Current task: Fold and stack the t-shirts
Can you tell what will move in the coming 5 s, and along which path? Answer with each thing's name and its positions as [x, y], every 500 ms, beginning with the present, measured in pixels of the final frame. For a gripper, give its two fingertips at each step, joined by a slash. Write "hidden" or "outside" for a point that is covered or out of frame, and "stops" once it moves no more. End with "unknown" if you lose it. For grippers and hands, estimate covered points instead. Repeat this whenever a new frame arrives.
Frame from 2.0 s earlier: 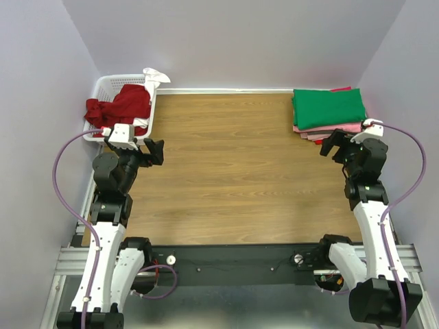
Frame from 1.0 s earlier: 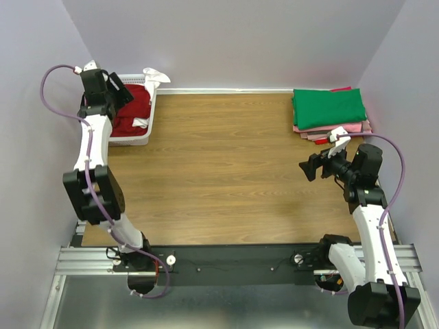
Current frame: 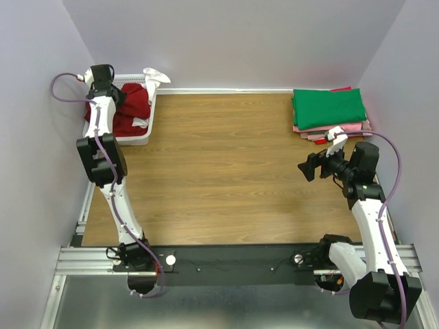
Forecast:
dark red t-shirt: [122, 105] [118, 90] [163, 90] [215, 133] [244, 173] [251, 184] [254, 188] [254, 188] [259, 182] [277, 179] [279, 181]
robot's left gripper: [119, 101]/[119, 101] [105, 56]/[105, 56] [148, 53]/[148, 53] [209, 80]/[209, 80] [247, 149]/[249, 152] [222, 143]/[242, 154] [197, 185]/[214, 186] [209, 194]/[223, 194] [217, 201]/[228, 202] [220, 195]/[232, 197] [229, 185]/[239, 188]
robot's right gripper: [299, 164]/[318, 154] [299, 165]/[318, 155] [299, 165]/[318, 155] [299, 166]/[318, 155] [299, 166]/[318, 155] [292, 175]/[306, 161] [255, 178]/[261, 159] [246, 173]/[252, 162] [263, 159]/[263, 159] [308, 175]/[320, 169] [285, 162]/[298, 152]

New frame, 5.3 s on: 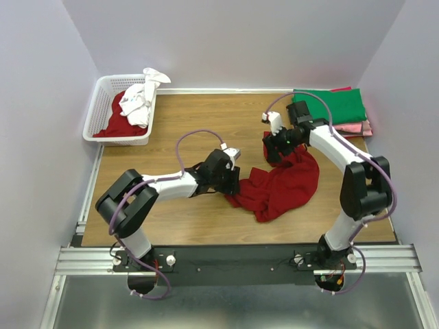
dark red t-shirt: [281, 182] [280, 182] [268, 173] [234, 153] [245, 169] [249, 156] [239, 175] stops
robot's left gripper: [231, 187]/[239, 190] [235, 191]/[235, 191] [228, 183]/[228, 183] [208, 183]/[208, 183] [207, 195]/[207, 195] [210, 205]/[210, 205] [207, 211]/[214, 213] [218, 152]/[231, 154] [222, 129]/[234, 130] [229, 127]/[240, 129] [235, 133]/[237, 133]
robot's right gripper: [268, 161]/[277, 152] [268, 163]/[273, 158] [268, 143]/[268, 143] [280, 96]/[280, 96] [276, 113]/[276, 113] [260, 68]/[264, 66] [263, 141]/[277, 131] [266, 163]/[274, 156] [269, 164]/[269, 164] [281, 154]/[281, 154] [281, 154]/[281, 154]

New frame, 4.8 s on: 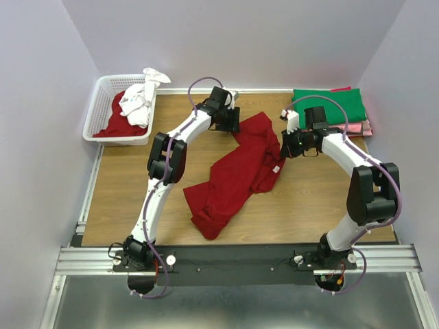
dark red t-shirt: [240, 174] [240, 174] [240, 162] [240, 134] [237, 118] [237, 149] [258, 176] [264, 183] stops
robot's left gripper: [229, 131]/[238, 132] [237, 133]/[237, 133] [211, 104]/[211, 104] [169, 84]/[169, 84] [82, 64]/[82, 64] [142, 65]/[142, 65] [191, 111]/[203, 110] [185, 133]/[201, 135] [196, 202]/[210, 201] [205, 217]/[214, 218] [210, 208]/[210, 208]
robot's right gripper: [280, 154]/[280, 154] [283, 154]/[283, 154] [288, 142]/[288, 142] [313, 89]/[313, 89] [359, 63]/[359, 63] [339, 79]/[339, 79] [291, 136]/[302, 129] [302, 154]/[318, 145] [303, 174]/[319, 167] stops

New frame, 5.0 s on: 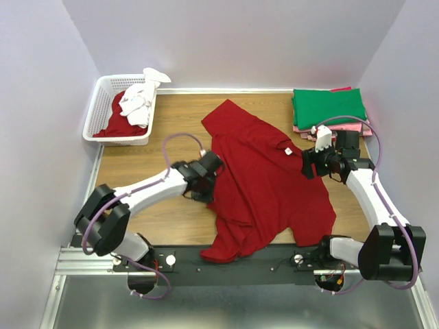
dark red t-shirt: [264, 182] [252, 186] [244, 186] [244, 186] [244, 186] [245, 188] [252, 194] stops
robot's left gripper: [209, 203]/[209, 203] [165, 173]/[165, 173] [139, 176]/[144, 174] [132, 164]/[145, 155] [142, 154]/[156, 150] [144, 151]/[159, 149] stops
robot's right gripper: [302, 171]/[318, 164] [302, 170]/[318, 163] [302, 170]/[318, 163] [299, 172]/[315, 164] [310, 186]/[324, 181] [320, 188]/[320, 188] [340, 212]/[341, 211] [303, 159]/[312, 149] [265, 108]/[274, 106] [261, 106]/[269, 106] [262, 107]/[265, 107]

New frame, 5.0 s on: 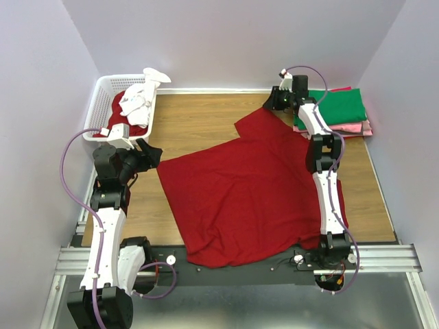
dark red t-shirt: [254, 195] [254, 195] [254, 194] [254, 194] [254, 194] [254, 194] [244, 177] [232, 138] [236, 115] [249, 145] [246, 166]
robot's left gripper: [147, 151]/[161, 149] [147, 151]/[161, 149] [155, 160]/[162, 158] [151, 168]/[157, 164] [154, 163]/[159, 161] [160, 162]/[160, 162] [149, 138]/[149, 138] [118, 97]/[118, 97] [60, 92]/[60, 92] [67, 90]/[67, 90] [130, 116]/[130, 116]
robot's right gripper: [262, 107]/[265, 107] [263, 109]/[264, 109] [264, 103]/[264, 103] [264, 102]/[264, 102] [263, 106]/[263, 106] [264, 105]/[264, 105] [273, 84]/[273, 84] [312, 33]/[312, 33] outside outside [305, 44]/[305, 44]

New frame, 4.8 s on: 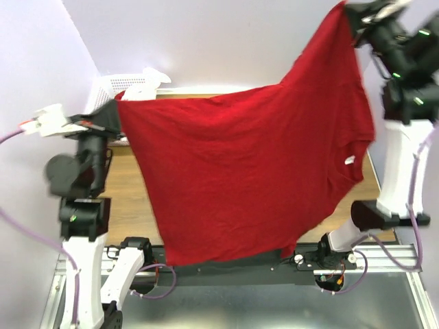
dark red t-shirt: [251, 158] [237, 179] [232, 173] [232, 175] [232, 179] [233, 183] [233, 186] stops
robot's left gripper: [113, 98]/[113, 98] [142, 128]/[142, 128] [142, 120]/[142, 120] [143, 130]/[143, 130] [143, 137]/[143, 137] [144, 148]/[144, 148] [146, 158]/[146, 158] [149, 171]/[149, 171] [149, 174]/[149, 174] stops
robot's right gripper: [345, 5]/[345, 5] [277, 82]/[277, 82] [267, 84]/[267, 84] [277, 92]/[277, 92] [286, 107]/[286, 107] [293, 114]/[293, 114] [294, 119]/[294, 119] [295, 127]/[295, 127] [296, 132]/[296, 132] [298, 135]/[298, 135] [298, 139]/[298, 139]

